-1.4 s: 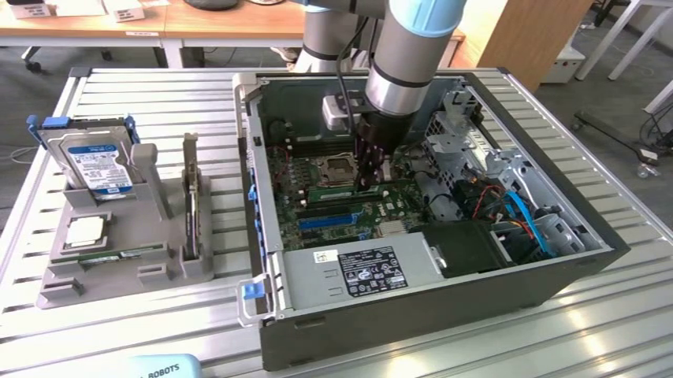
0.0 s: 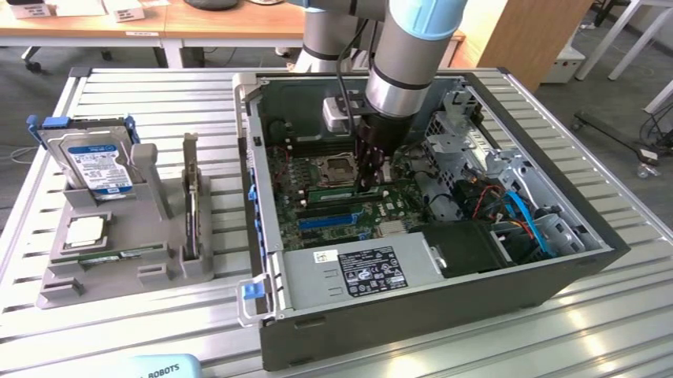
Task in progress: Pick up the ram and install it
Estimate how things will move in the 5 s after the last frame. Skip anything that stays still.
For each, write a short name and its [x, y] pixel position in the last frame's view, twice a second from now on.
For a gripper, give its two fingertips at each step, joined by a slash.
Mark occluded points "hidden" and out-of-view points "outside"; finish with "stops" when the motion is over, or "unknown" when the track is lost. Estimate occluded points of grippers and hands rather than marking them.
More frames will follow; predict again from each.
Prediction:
gripper: [360, 189]/[361, 190] [360, 190]/[361, 190] [360, 190]/[360, 191] [360, 190]/[361, 192] [358, 186]/[362, 195] [359, 184]/[362, 194] [360, 181]/[364, 190] [361, 176]/[365, 186] [362, 172]/[366, 181] stops

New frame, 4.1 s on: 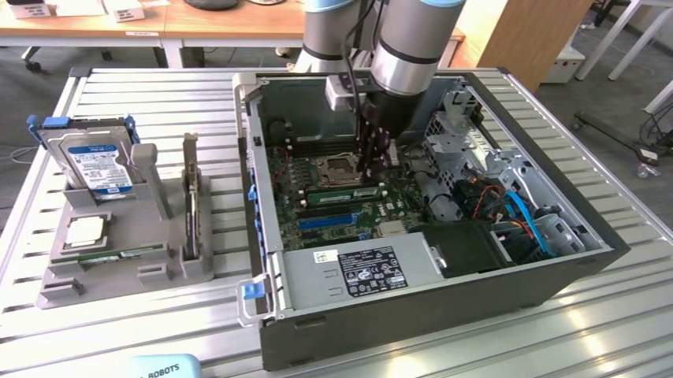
gripper: [362, 171]/[366, 181] [363, 168]/[367, 177] [363, 167]/[367, 177] [363, 167]/[367, 177] [363, 167]/[367, 177] [365, 171]/[366, 173] [365, 172]/[365, 172] [366, 172]/[366, 172] [369, 172]/[369, 172] [375, 171]/[375, 171] [379, 171]/[379, 171]

